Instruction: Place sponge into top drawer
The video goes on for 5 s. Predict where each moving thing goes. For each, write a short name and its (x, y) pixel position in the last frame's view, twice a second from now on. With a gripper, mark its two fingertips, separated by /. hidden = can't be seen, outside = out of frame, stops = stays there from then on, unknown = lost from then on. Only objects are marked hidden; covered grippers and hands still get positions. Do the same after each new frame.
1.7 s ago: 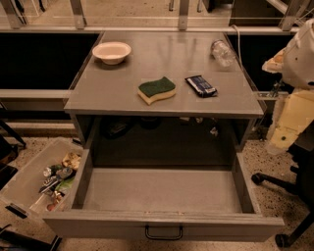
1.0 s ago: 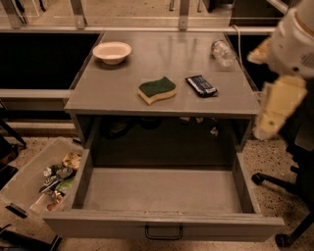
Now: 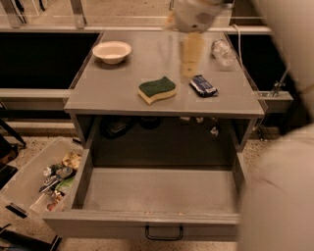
robot gripper with yellow fingers: (185, 80)/(164, 26) (171, 80)/(152, 25) (158, 79)/(139, 23) (159, 87)/(140, 32) (160, 96)/(143, 44) (160, 103)/(144, 57) (161, 108)/(144, 65) (161, 108)/(144, 68) (160, 108)/(145, 76) (156, 104)/(146, 82) (152, 97)/(146, 80)

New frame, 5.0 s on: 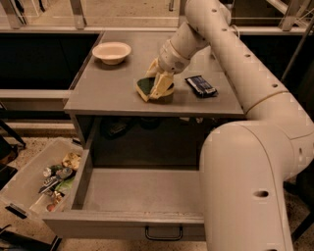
green and yellow sponge: (155, 88) (170, 70) (173, 52) (174, 40) (184, 43) (189, 67) (194, 91) (191, 122) (166, 167) (155, 190) (151, 193)
robot gripper with yellow fingers: (152, 97)/(146, 80) (162, 81)/(162, 60) (159, 64)/(165, 39) (156, 54)/(166, 25) (166, 57)/(176, 26) (171, 82)/(180, 48) (177, 107)/(185, 70) (176, 139)/(183, 102) (158, 181)/(162, 150) (146, 203)/(152, 174) (141, 205)/(149, 177)

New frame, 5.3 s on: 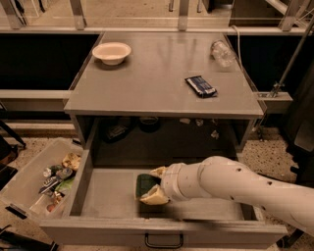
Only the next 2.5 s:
robot gripper with yellow fingers: (141, 200)/(150, 173) (142, 200)/(152, 174) (144, 197)/(154, 173) (144, 195)/(155, 169) (143, 199)/(159, 164) (143, 202)/(164, 159)

